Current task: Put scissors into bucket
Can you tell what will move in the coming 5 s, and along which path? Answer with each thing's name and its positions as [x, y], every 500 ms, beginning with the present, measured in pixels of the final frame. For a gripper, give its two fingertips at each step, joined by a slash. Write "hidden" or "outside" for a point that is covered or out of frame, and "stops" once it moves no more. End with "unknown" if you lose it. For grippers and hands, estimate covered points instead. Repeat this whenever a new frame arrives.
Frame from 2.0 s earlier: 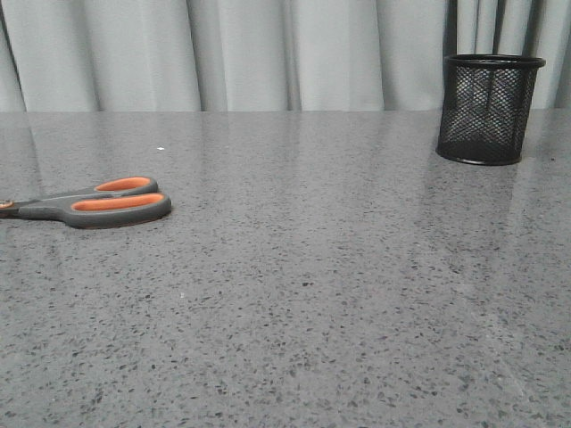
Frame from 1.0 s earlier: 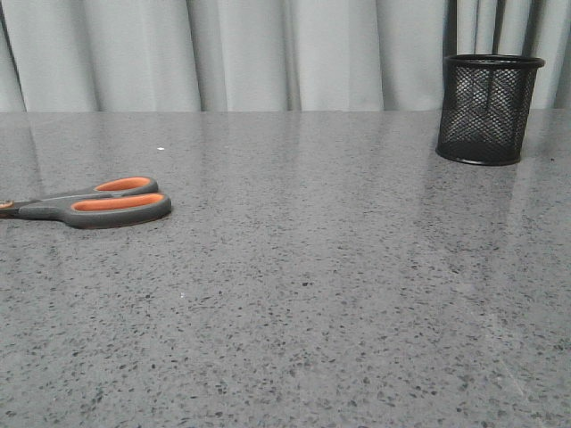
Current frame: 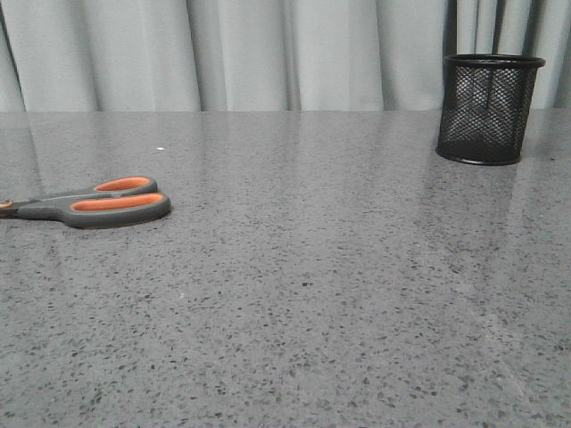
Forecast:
robot's left gripper: outside outside outside outside outside [19, 140]/outside [26, 195]/[4, 216] [33, 200]/[12, 220] [39, 186]/[29, 196] outside outside

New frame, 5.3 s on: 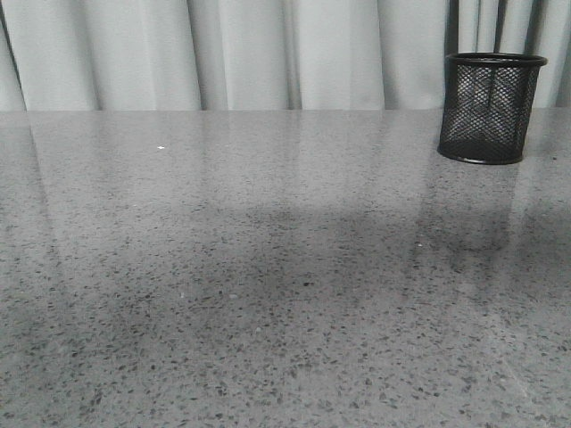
grey and orange scissors: hidden hidden hidden hidden hidden [558, 3] [537, 29] [523, 55] [516, 68] stops

